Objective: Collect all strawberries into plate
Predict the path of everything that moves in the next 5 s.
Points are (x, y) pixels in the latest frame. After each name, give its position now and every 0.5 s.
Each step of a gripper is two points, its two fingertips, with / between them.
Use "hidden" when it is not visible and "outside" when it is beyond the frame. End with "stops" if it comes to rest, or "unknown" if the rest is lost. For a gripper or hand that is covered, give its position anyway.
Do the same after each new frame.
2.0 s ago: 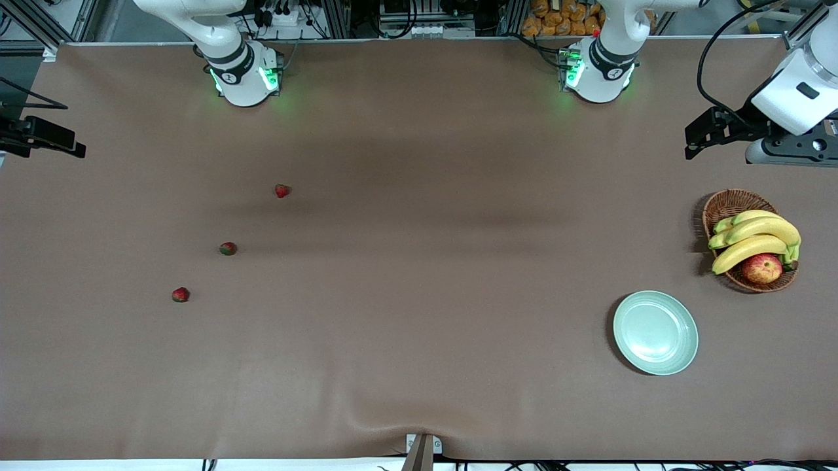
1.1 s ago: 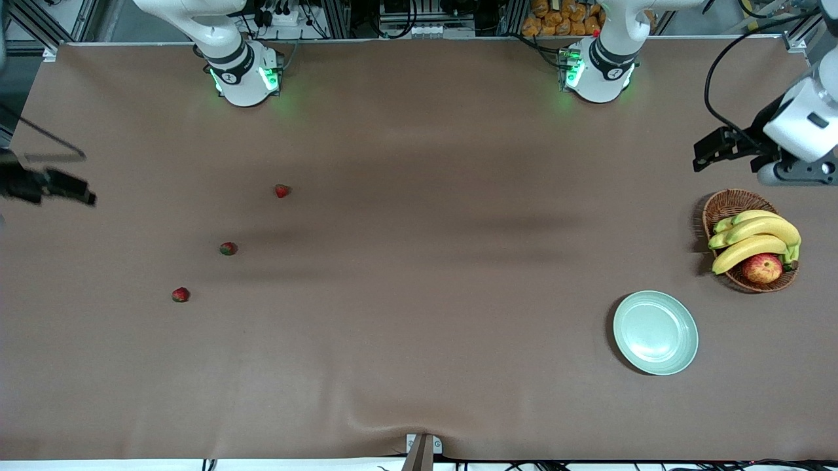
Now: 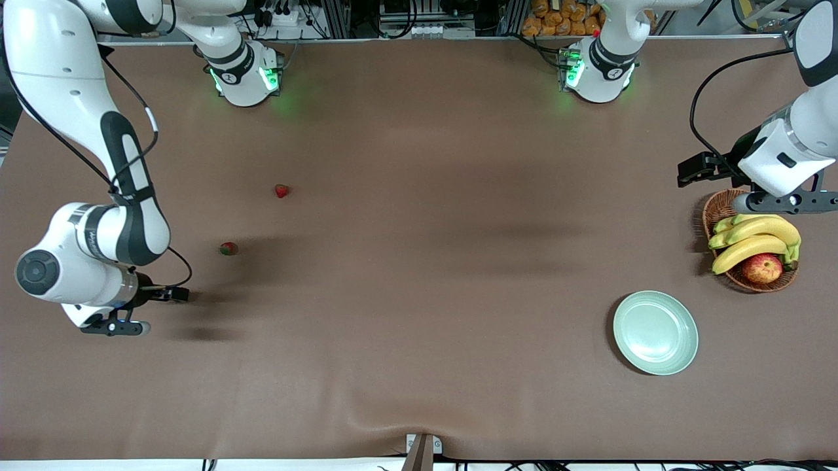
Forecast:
red strawberry: (181, 294) hidden hidden hidden (193, 299) (245, 303) (346, 279) (405, 266) (424, 277) (426, 285) (426, 285)
robot's left gripper: (680, 183)/(730, 183) (671, 182)/(718, 183) (630, 189)/(675, 191) (583, 193)/(627, 193) (553, 216)/(595, 214) (529, 223)/(570, 220) (518, 244)/(557, 236) (508, 255)/(546, 244) (490, 261)/(527, 250) (453, 280)/(486, 267) (432, 294)/(460, 275)
robot's right gripper: (147, 296)/(183, 298) (156, 295)/(190, 297) (160, 293)/(193, 296) (171, 294)/(190, 295) (177, 301)/(188, 301) (239, 307)/(250, 306) (357, 281)/(369, 278) (405, 262)/(417, 259) (395, 264)/(426, 257) (354, 279)/(387, 275) (259, 280)/(294, 280)

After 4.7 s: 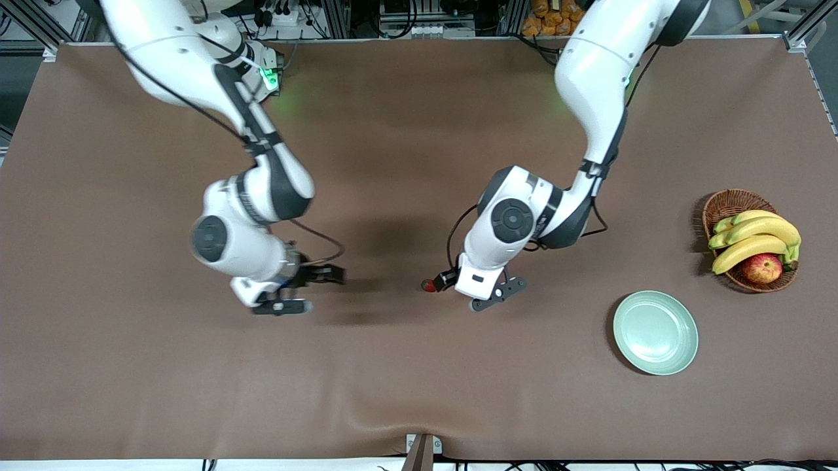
red strawberry: (426, 285) (426, 285) (426, 285) hidden hidden hidden hidden hidden (655, 309) (679, 308) (674, 311)
robot's left gripper: (443, 287)/(474, 272) (422, 296)/(447, 274) (421, 300)/(438, 273) (422, 302)/(437, 274) (422, 297)/(432, 278) (425, 294)/(430, 284) (461, 309)/(465, 297) (581, 322)/(582, 308) (651, 316)/(653, 303) (688, 315)/(688, 302) (677, 318)/(678, 305)
robot's right gripper: (308, 283)/(342, 281) (231, 271)/(265, 272) (199, 257)/(232, 258) (202, 255)/(232, 256) (208, 254)/(234, 255) (217, 252)/(234, 253) (221, 253)/(231, 253) (251, 258)/(263, 258) (347, 245)/(358, 245) (398, 244)/(408, 244) (398, 246)/(409, 247)

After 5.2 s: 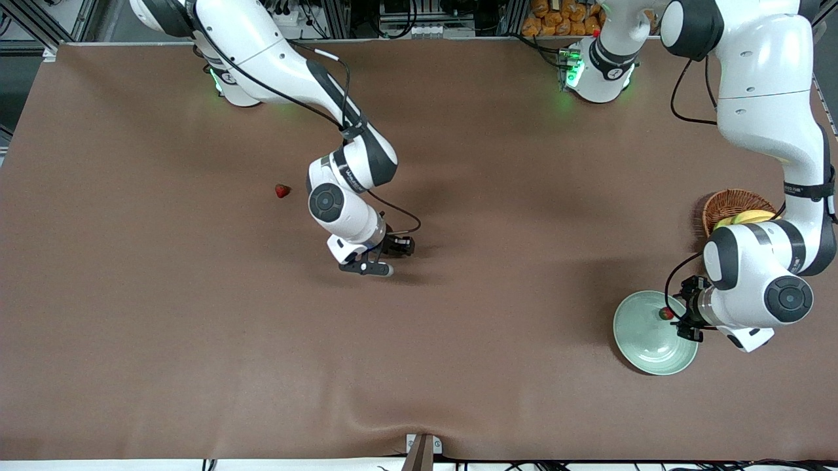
red strawberry: (281, 191) hidden hidden (281, 191) hidden hidden (281, 191) (281, 197) (284, 214) (301, 223) (309, 225)
robot's left gripper: (676, 323)/(677, 299) (653, 333)/(658, 296) (539, 299)/(557, 266) (433, 264)/(458, 239) (398, 262)/(420, 237) (394, 264)/(404, 235) (394, 262)/(400, 232) (393, 259)/(398, 229) (395, 259)/(399, 229) (397, 253)/(399, 234) (412, 261)/(412, 250)
robot's right gripper: (388, 250)/(408, 252) (342, 243)/(376, 243) (287, 219)/(321, 217) (265, 210)/(297, 205) (259, 199)/(290, 195) (263, 193)/(288, 190) (268, 189)/(285, 187) (273, 191)/(284, 189) (275, 210)/(286, 208) (299, 220)/(311, 218) (302, 222)/(314, 220)

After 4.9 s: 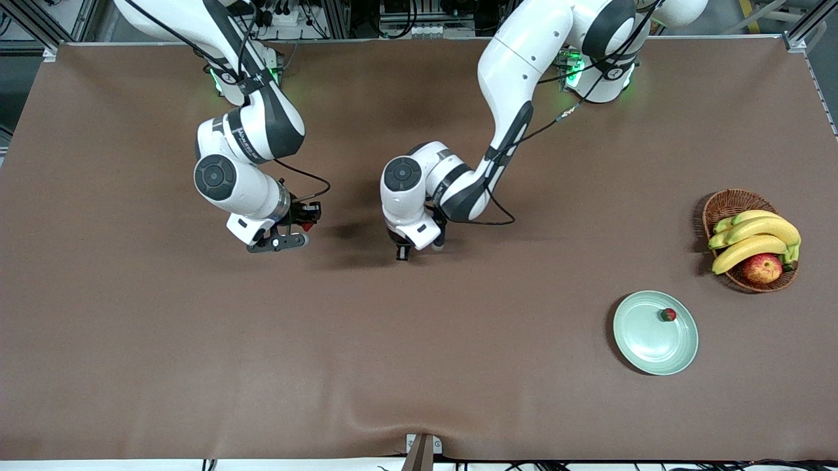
red strawberry: (306, 225) (319, 226) (377, 235) (404, 244) (406, 245) (409, 245) (410, 246) (410, 246) hidden hidden hidden
robot's left gripper: (404, 254)/(404, 243) (472, 298)/(469, 287) (588, 339)/(581, 326) (639, 343)/(632, 330) (644, 328)/(637, 317) (648, 340)/(631, 309) (577, 329)/(567, 292) (465, 284)/(467, 250) (412, 266)/(421, 235) (402, 260)/(418, 233) (402, 260)/(418, 233)
robot's right gripper: (302, 222)/(314, 220) (313, 222)/(325, 221) (371, 233)/(383, 232) (403, 240)/(414, 240) (406, 242)/(421, 241) (396, 249)/(422, 248) (310, 238)/(348, 240) (164, 206)/(207, 210) (55, 191)/(100, 192) (8, 181)/(62, 181) (10, 178)/(62, 177)

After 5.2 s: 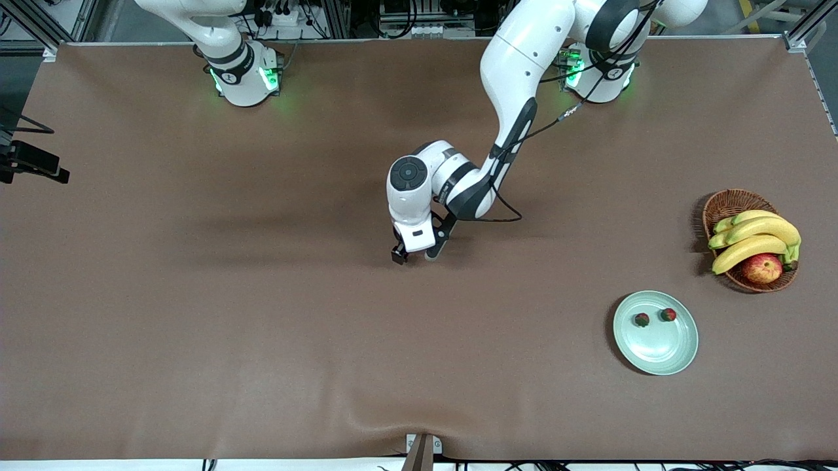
red strawberry: hidden hidden hidden (589, 332) (624, 336) (658, 339) (676, 342) stops
robot's left gripper: (403, 259)/(418, 235) (405, 254)/(411, 244) (471, 302)/(474, 288) (635, 343)/(630, 328) (662, 333)/(658, 319) (674, 343)/(669, 324) (692, 353)/(689, 314) (692, 318)/(705, 279) (694, 269)/(726, 239) (680, 180)/(729, 168) (681, 152)/(735, 152)
robot's right gripper: (14, 178)/(66, 178) (14, 176)/(65, 178) (11, 150)/(63, 152) (13, 153)/(66, 155) (16, 161)/(69, 163) stops

